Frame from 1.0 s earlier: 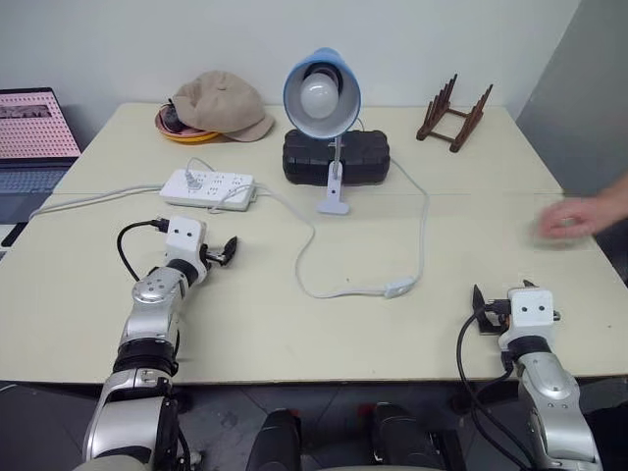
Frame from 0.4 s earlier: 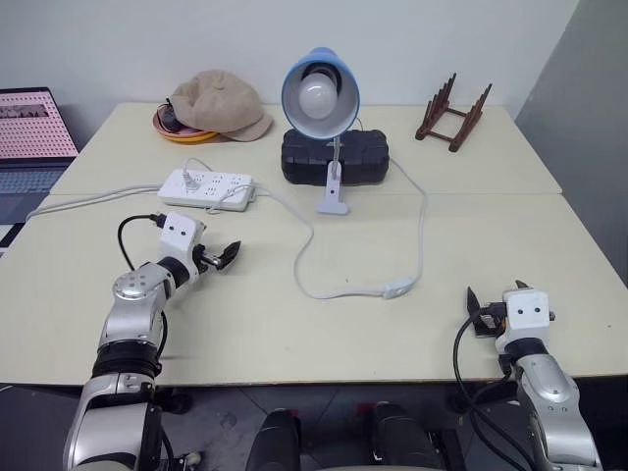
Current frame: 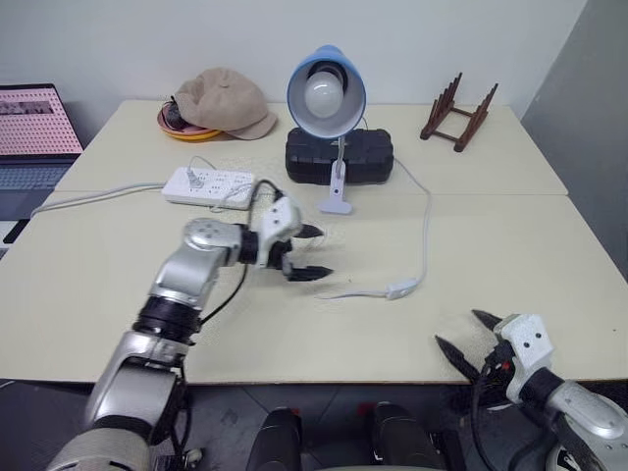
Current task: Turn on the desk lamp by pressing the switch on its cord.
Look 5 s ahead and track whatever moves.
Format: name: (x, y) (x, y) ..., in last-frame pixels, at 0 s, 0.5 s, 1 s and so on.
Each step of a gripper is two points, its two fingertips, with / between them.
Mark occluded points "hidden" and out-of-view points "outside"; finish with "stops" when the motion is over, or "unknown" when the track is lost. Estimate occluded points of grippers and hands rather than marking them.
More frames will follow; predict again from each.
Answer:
white inline cord switch: (399, 287) (399, 287) (399, 287) (400, 287) (399, 279) (392, 258) (384, 262) (383, 266) stops
left gripper: (324, 234)/(334, 271) (331, 244)/(337, 286) (330, 263)/(338, 311) (330, 268)/(339, 319) (327, 269)/(335, 320) (331, 263)/(344, 301) (357, 260)/(369, 271) (365, 262)/(374, 270) (374, 265)/(380, 269) (376, 267)/(381, 271) (376, 271)/(381, 275)
right gripper: (435, 336)/(471, 310) (422, 311)/(443, 272) (422, 310)/(422, 266) (413, 305)/(407, 271) (402, 287)/(401, 273) (390, 272)/(395, 259) (380, 283)/(387, 273) (379, 288)/(387, 276) stops

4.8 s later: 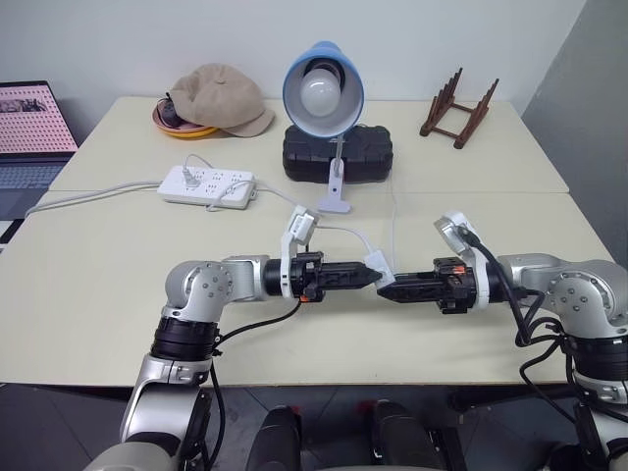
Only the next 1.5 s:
white inline cord switch: (380, 269) (378, 267) (376, 265) (373, 258)
left gripper: (378, 272)/(383, 276) (372, 270)/(377, 274) (366, 268)/(372, 272) (336, 269)/(345, 280)
right gripper: (377, 291)/(385, 279) (375, 290)/(383, 277) (374, 288)/(381, 275) (372, 280)/(380, 266)

